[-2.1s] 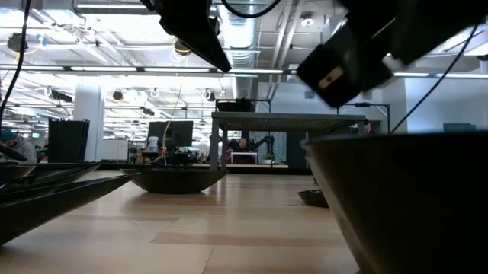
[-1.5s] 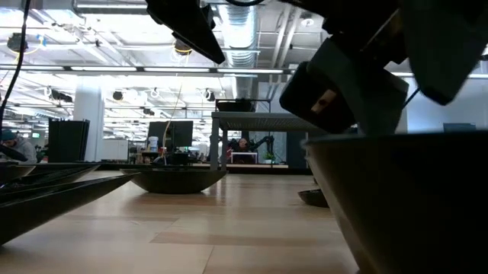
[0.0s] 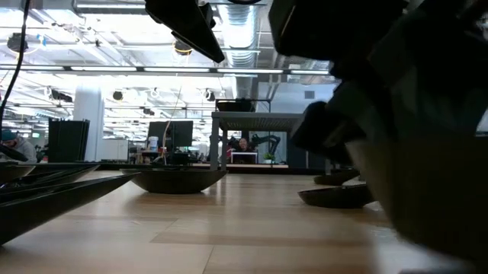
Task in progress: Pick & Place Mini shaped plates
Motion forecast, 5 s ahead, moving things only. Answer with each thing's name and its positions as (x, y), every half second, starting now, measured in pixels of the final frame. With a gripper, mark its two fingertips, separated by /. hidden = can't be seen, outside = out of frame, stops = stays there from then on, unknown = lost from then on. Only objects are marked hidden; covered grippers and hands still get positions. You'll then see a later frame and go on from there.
black square mini bowl: (435, 195) (388, 138) (341, 81) (307, 43) (294, 33) (268, 27) (269, 49) (260, 54) (242, 65) (234, 84) (234, 97)
robot's left gripper: (220, 59)/(215, 54) (224, 54)/(215, 51) (245, 46)/(231, 51) (268, 34)/(250, 50) (271, 35)/(259, 46) (246, 25)/(245, 25) (250, 58)/(250, 59) (260, 67)/(260, 67) (234, 66)/(234, 66) (233, 93)/(233, 94) (232, 93)/(234, 94)
robot's right gripper: (420, 201)/(418, 201) (321, 96)/(321, 97) (304, 112)/(304, 112) (287, 67)/(287, 67) (281, 56)/(280, 59) (270, 52)/(266, 68) (283, 41)/(277, 57) (327, 19)/(320, 29) (299, 54)/(294, 59) (295, 83)/(292, 87) (302, 86)/(298, 90)

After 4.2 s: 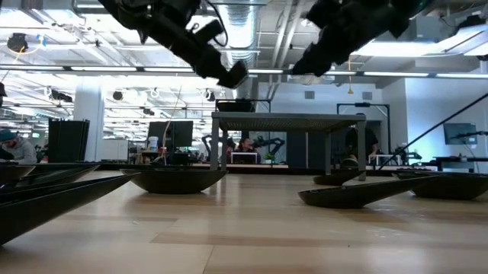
black square mini bowl: (235, 75) (233, 90) (235, 102) stops
black teardrop mini plate: (338, 178) (338, 178) (338, 178) (338, 178) (338, 178) (338, 178) (338, 178) (336, 173) (313, 138) (284, 97) (284, 111)
robot's left gripper: (233, 80)/(233, 81) (233, 93)/(233, 94) (234, 92)/(235, 95) (254, 72)/(255, 74) (226, 85)/(227, 90) stops
robot's right gripper: (294, 70)/(290, 74) (298, 85)/(294, 89) (303, 83)/(298, 88) (303, 86)/(297, 91) (322, 151)/(321, 154) (326, 173)/(326, 174) (337, 186)/(336, 185) (337, 179)/(337, 179) (301, 99)/(301, 99) (279, 98)/(279, 98) (278, 115)/(278, 115)

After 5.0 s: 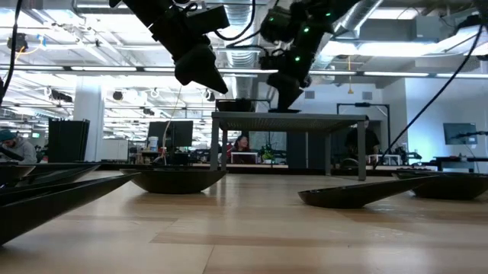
robot's left gripper: (225, 87)/(226, 91) (225, 87)/(226, 91) (225, 87)/(226, 91) (224, 87)/(226, 91) (214, 100)/(215, 103) (187, 57)/(186, 55) (181, 45)/(181, 39) (185, 40)/(184, 33) stops
robot's right gripper: (278, 115)/(278, 115) (277, 117)/(277, 116) (276, 97)/(276, 96) (307, 27)/(307, 28) (350, 34)/(350, 37) (351, 57)/(351, 61) (328, 87)/(328, 91) (307, 99)/(305, 107) (308, 127)/(304, 139) (335, 182)/(334, 184) (346, 181)/(346, 185)

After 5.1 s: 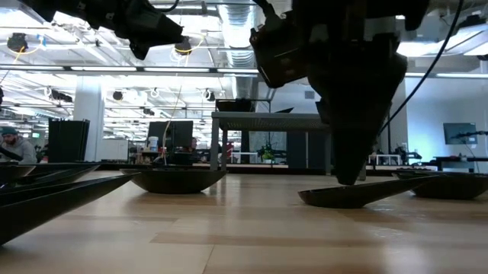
black teardrop mini plate: (361, 193) (361, 193) (364, 194) (363, 194) (282, 140) (286, 95) (287, 79) (283, 97) (282, 102) (280, 107) (282, 111)
robot's right gripper: (350, 182)/(350, 185) (348, 185)/(348, 187) (356, 207)/(356, 208) (353, 207)/(353, 207) (267, 135)/(267, 135) (280, 68)/(280, 68) (274, 77)/(274, 77) (276, 94)/(276, 94) (273, 100)/(273, 100) (275, 109)/(275, 109) (273, 109)/(275, 109)

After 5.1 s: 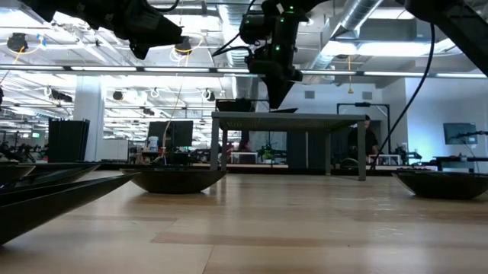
robot's left gripper: (183, 40)/(181, 33) (178, 35)/(174, 27) (151, 95)/(144, 91) (143, 154)/(130, 159) (155, 161)/(143, 168) (167, 166)/(155, 174) (169, 165)/(160, 171) (166, 167)/(166, 167) (176, 158)/(174, 160) (168, 165)/(155, 174) (176, 162)/(164, 169)
robot's right gripper: (273, 109)/(275, 109) (275, 72)/(277, 74) (251, 53)/(249, 60) (290, 62)/(287, 68) (305, 84)/(302, 89) (299, 88)/(297, 93) stops

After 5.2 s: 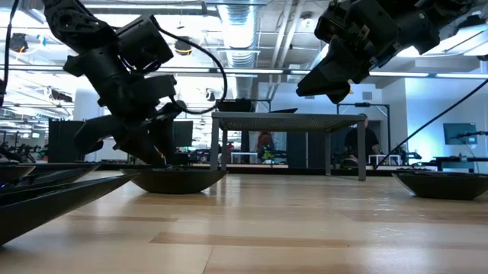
black teardrop mini plate: hidden (172, 173) (201, 127) (259, 51) (277, 75) (281, 82) (279, 93) (278, 98) (277, 102) (276, 105) (281, 109)
robot's left gripper: (175, 164)/(164, 170) (177, 173)/(170, 178) (194, 146)/(194, 146) (267, 35)/(267, 36) (276, 77)/(276, 77) (286, 83)/(286, 83) (280, 93)/(280, 93) (279, 98)/(279, 98) (278, 99)/(278, 100) (276, 100)/(277, 102) (281, 90)/(283, 91)
robot's right gripper: (298, 88)/(296, 93) (298, 88)/(296, 93) (298, 88)/(296, 93) (299, 88)/(298, 94) (351, 113)/(348, 118) (389, 93)/(387, 97) (389, 86)/(388, 91) (391, 86)/(389, 91) (391, 86)/(389, 91) (391, 86)/(389, 91) (386, 75)/(383, 80)

